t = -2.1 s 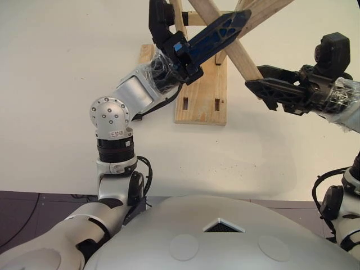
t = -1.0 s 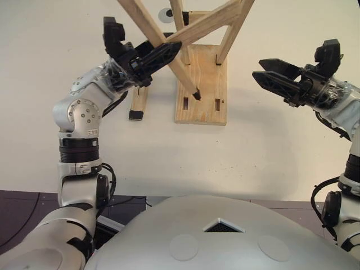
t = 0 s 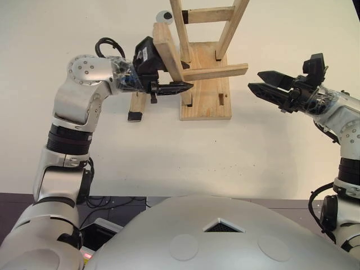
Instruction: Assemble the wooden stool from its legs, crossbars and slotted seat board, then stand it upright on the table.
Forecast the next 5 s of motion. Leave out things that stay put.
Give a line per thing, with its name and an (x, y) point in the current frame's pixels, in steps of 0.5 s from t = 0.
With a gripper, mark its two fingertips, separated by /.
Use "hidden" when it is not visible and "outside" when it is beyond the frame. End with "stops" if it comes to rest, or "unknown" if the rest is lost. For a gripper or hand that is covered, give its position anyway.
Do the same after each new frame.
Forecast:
wooden leg with crossbar: (188, 65) (192, 72) (190, 74) (188, 80) (190, 82) stops
slotted wooden leg with black tip: (142, 82) (142, 82) (142, 82) (142, 82) (142, 82) hidden hidden hidden hidden (181, 24) (205, 28)
left gripper: (193, 86)/(190, 66) (195, 92)/(192, 74) (194, 95)/(190, 77) (185, 98)/(179, 80) (154, 87)/(134, 75) outside outside outside outside (208, 0)/(192, 0) (194, 0)/(177, 0)
right gripper: (247, 85)/(257, 73) (246, 89)/(256, 77) (242, 91)/(253, 80) (241, 92)/(252, 82) (241, 95)/(254, 86) outside outside outside outside outside outside

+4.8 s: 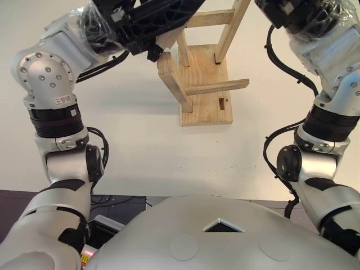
wooden seat board with two joined legs: (206, 62) (206, 62) (206, 62) (206, 62) (204, 63) (202, 64) (196, 64) (187, 61) (183, 62) (173, 63) (175, 62)
wooden leg with crossbar: (190, 83) (190, 83) (190, 83) (190, 83) (188, 83) (185, 83) (174, 84) (164, 83) (161, 82) (144, 81) (144, 77)
slotted wooden leg with black tip: (181, 25) (240, 33) (266, 49) (274, 58) (272, 66) (266, 73) (253, 74) (234, 73) (227, 70) (212, 72) (213, 73)
left gripper: (209, 0)/(193, 0) (172, 0)/(152, 0) (167, 0)/(147, 0) (168, 0)/(148, 0) (168, 0)/(150, 0) (170, 2)/(155, 0) (176, 8)/(164, 0) (178, 8)/(165, 1) (174, 7)/(160, 1) (156, 1)/(142, 0) (120, 9)/(109, 13)
right gripper: outside (253, 16)/(260, 12) (254, 47)/(259, 40) (258, 61)/(262, 52) (255, 75)/(258, 61) (249, 88)/(250, 69) (234, 93)/(234, 72) (217, 92)/(217, 71) (212, 90)/(212, 70) (196, 90)/(198, 71) (196, 91)/(199, 72)

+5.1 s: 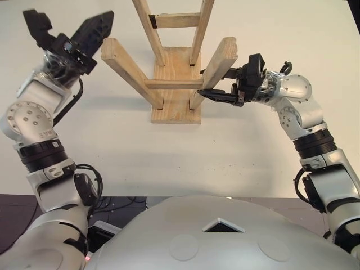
wooden seat board with two joined legs: (177, 62) (178, 61) (172, 67) (175, 71) (178, 81) (180, 93) (179, 92) (179, 90) (181, 86) (183, 97) (183, 97)
wooden leg with crossbar: (145, 76) (162, 76) (225, 80) (229, 83) (240, 90) (254, 97) (254, 95) (255, 84) (247, 48) (237, 51) (237, 51)
slotted wooden leg with black tip: (214, 73) (224, 65) (253, 33) (252, 35) (247, 37) (240, 39) (239, 39) (237, 38) (227, 42) (223, 82) (223, 82)
left gripper: (112, 11)/(101, 16) (149, 68)/(137, 60) (197, 116)/(186, 91) (177, 106)/(165, 77) (166, 112)/(155, 83) (167, 127)/(159, 108) (168, 124)/(161, 111) (170, 119)/(163, 108) (167, 94)/(159, 86) (156, 82)/(152, 83) (138, 130)/(131, 113)
right gripper: (197, 92)/(200, 72) (230, 113)/(237, 91) (219, 104)/(227, 79) (214, 114)/(224, 91) (219, 123)/(229, 103) (233, 125)/(239, 110) (233, 121)/(239, 111) (234, 115)/(241, 105) (242, 84)/(249, 77) (234, 82)/(239, 91) (254, 128)/(262, 109)

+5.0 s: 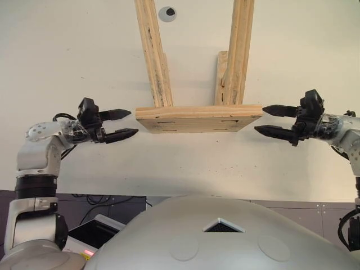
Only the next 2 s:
wooden seat board with two joined legs: (183, 97) (182, 98) (191, 79) (196, 21) (183, 6)
wooden leg with crossbar: (237, 51) (237, 51) (243, 39) (245, 27) (234, 33)
slotted wooden leg with black tip: (223, 82) (223, 84) (228, 78) (237, 48) (220, 8)
left gripper: (138, 130)/(131, 113) (150, 131)/(143, 116) (149, 109)/(141, 94) (138, 13)/(130, 18) (147, 0)/(141, 0)
right gripper: (254, 128)/(262, 109) (239, 132)/(247, 115) (245, 112)/(255, 98) (277, 28)/(280, 35) (247, 0)/(250, 0)

